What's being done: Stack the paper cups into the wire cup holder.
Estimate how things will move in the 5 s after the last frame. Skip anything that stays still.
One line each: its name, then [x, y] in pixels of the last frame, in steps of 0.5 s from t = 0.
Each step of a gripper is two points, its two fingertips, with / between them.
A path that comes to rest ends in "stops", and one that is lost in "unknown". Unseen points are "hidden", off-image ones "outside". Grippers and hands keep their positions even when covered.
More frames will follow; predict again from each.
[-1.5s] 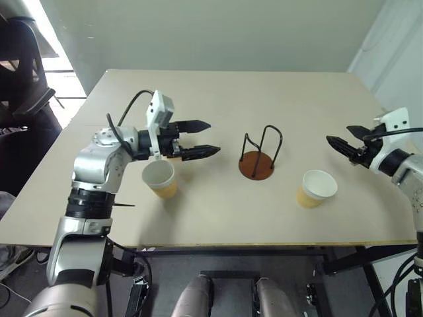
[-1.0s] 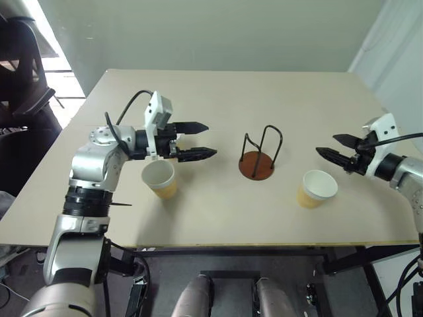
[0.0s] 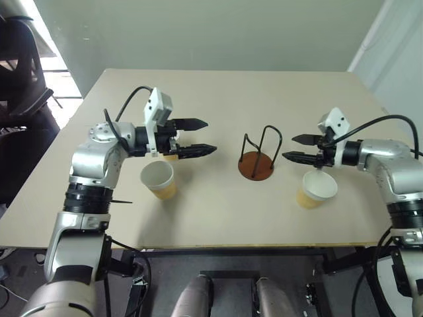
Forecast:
black wire cup holder with wooden base: [258, 155] [256, 159] [255, 162] [254, 170] [254, 177] [252, 179] [249, 183] [246, 187] [244, 191] stops
left gripper: [208, 124]/[217, 148] [209, 124]/[218, 147] [209, 123]/[218, 147] [210, 123]/[219, 146] [203, 132]/[207, 158] [192, 147]/[191, 175] [195, 149]/[192, 177] [197, 150]/[193, 179] [200, 149]/[195, 178] [200, 149]/[195, 178] [200, 139]/[196, 169]
right gripper: [291, 139]/[282, 154] [282, 146]/[276, 156] [273, 153]/[270, 158] [269, 163]/[268, 165] [270, 169]/[268, 172] [268, 171]/[267, 174] [265, 174]/[264, 178] [262, 178]/[261, 182] [260, 182]/[258, 186] [259, 184]/[254, 200] [286, 142]/[278, 160]

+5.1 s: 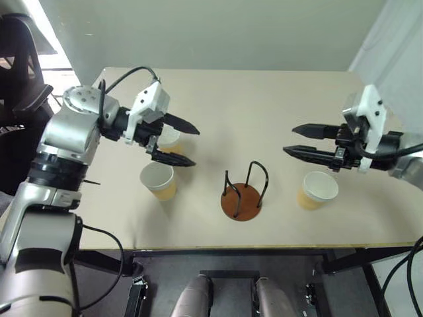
yellow and white paper cup: [170, 143] [170, 143] [170, 143] [171, 140] [177, 125] [204, 115] [234, 129] [239, 137] [245, 148] [246, 153] [249, 170]
left gripper: [200, 133]/[196, 164] [186, 135]/[183, 162] [172, 136]/[169, 160] [168, 137]/[167, 154] [173, 128]/[175, 137] [199, 119]/[202, 128] [225, 131]/[229, 143] [230, 139]/[231, 152] [236, 151]/[235, 162] [237, 157]/[235, 166] [239, 160]/[229, 170]
right gripper: [291, 130]/[283, 149] [295, 127]/[287, 147] [299, 124]/[291, 146] [300, 123]/[293, 146] [297, 124]/[293, 150] [297, 128]/[296, 154] [300, 131]/[298, 157] [306, 131]/[305, 157] [316, 131]/[317, 157] [319, 131]/[321, 157] [320, 130]/[321, 157]

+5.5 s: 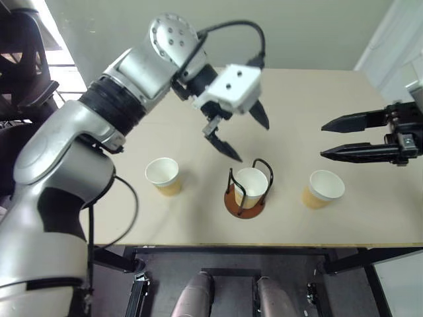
yellow and white paper cup: [323, 189] [323, 189] [322, 189] [321, 188] [319, 171] [290, 120] [264, 145] [254, 155] [249, 162] [248, 167] [248, 173]
left gripper: [268, 129]/[242, 161] [229, 99]/[219, 134] [226, 116]/[212, 151] [218, 126]/[205, 158] [205, 127]/[194, 159] [202, 132]/[192, 163] [207, 137]/[196, 167] [208, 138]/[196, 169] [201, 139]/[188, 171] [196, 136]/[183, 168] [193, 132]/[181, 165]
right gripper: [321, 129]/[320, 153] [329, 160]/[328, 182] [328, 180]/[330, 202] [326, 191]/[330, 208] [330, 176]/[325, 186] [306, 125]/[293, 142] [279, 149]/[270, 165] [267, 161]/[261, 174] [262, 168]/[257, 180] [258, 173]/[258, 185] [255, 177]/[261, 191]

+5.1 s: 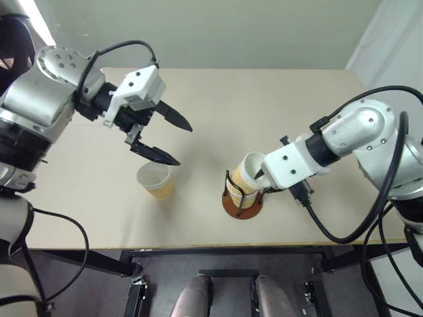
yellow and white paper cup: [249, 174] [248, 184] [248, 185] [248, 185] [248, 185] [248, 185] [248, 185] [250, 185] [252, 186] stops
yellow and white paper cup: [156, 180] [156, 180] [156, 180] [156, 180] [156, 180] [156, 180] [160, 172] [188, 136] [221, 124] [237, 133] [248, 145]
left gripper: [192, 131]/[180, 164] [185, 136]/[174, 168] [168, 146]/[154, 178] [156, 160]/[140, 192] [153, 173]/[138, 200] [156, 180]/[142, 202] [157, 178]/[157, 189] [181, 141]/[185, 154] [214, 127]/[217, 143] [229, 136]/[230, 152] [239, 148]/[238, 164]
right gripper: [254, 178]/[262, 192] [255, 132]/[262, 167] [288, 96]/[285, 132] [304, 89]/[300, 126] [300, 92]/[298, 131] [295, 98]/[298, 142] [301, 129]/[308, 171] [310, 143]/[319, 185] [326, 127]/[335, 169] [334, 121]/[344, 163] [340, 118]/[351, 160]

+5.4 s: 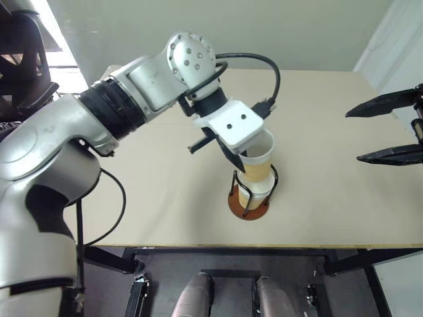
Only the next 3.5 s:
yellow and white paper cup: [256, 155] [255, 156] [254, 162] [255, 169] [255, 176] [254, 180] [251, 179] [251, 179]
left gripper: [247, 157]/[245, 173] [245, 159]/[243, 173] [245, 163]/[242, 178] [238, 146]/[238, 164] [225, 114]/[232, 137] [200, 90]/[217, 111] [171, 94]/[195, 102] [164, 102]/[188, 108]
right gripper: [345, 116]/[357, 158] [344, 116]/[355, 158] [343, 120]/[353, 162] [339, 114]/[344, 150] [333, 99]/[328, 129] [330, 94]/[315, 112] [319, 113]/[300, 120] [323, 121]/[303, 125]

